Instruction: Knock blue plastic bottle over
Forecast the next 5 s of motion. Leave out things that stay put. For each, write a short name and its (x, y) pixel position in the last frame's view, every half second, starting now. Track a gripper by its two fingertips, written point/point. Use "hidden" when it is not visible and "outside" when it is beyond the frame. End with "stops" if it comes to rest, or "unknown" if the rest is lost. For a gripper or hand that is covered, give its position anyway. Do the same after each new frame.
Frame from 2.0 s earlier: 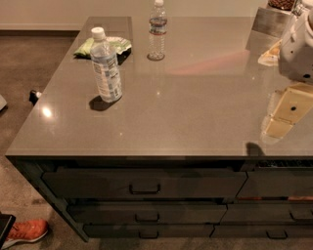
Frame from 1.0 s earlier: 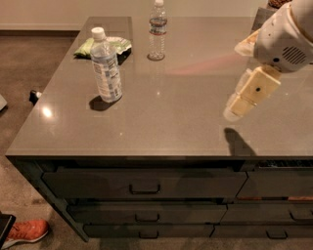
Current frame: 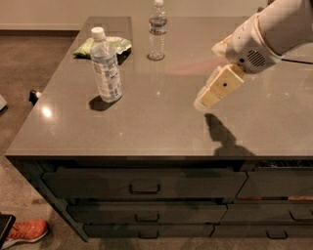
robot gripper: (199, 107)/(213, 49) (185, 100)/(201, 50) (168, 92)/(188, 49) (148, 84)/(173, 48) (130, 79)/(157, 46) (117, 74)/(146, 44) (105, 73)/(134, 43) (95, 73)/(124, 43) (88, 74)/(115, 44) (86, 71)/(106, 47) (90, 65)/(99, 53)

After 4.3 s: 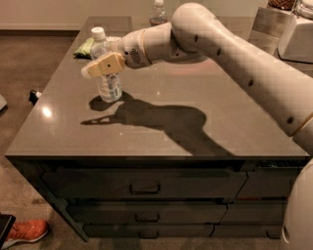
plastic bottle with blue and white label: (106, 67) (108, 67) (123, 62) (146, 55) (162, 54) (170, 58) (170, 63) (167, 67) (164, 70) (165, 74) (166, 79)
robot gripper: (84, 73)/(109, 45) (89, 67)/(102, 51) (106, 60)/(114, 49) (130, 54)/(136, 43) (145, 55)/(150, 44) (152, 61)/(157, 49) (154, 68)/(157, 54) (152, 73)/(155, 59) (150, 76)/(153, 62) (150, 80)/(153, 66) (149, 86)/(152, 71)

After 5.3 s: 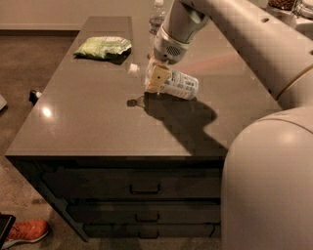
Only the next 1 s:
plastic bottle with blue and white label: (166, 82) (166, 86) (165, 91)
robot gripper: (149, 91)/(151, 75) (148, 98)/(150, 79) (146, 104)/(148, 78)

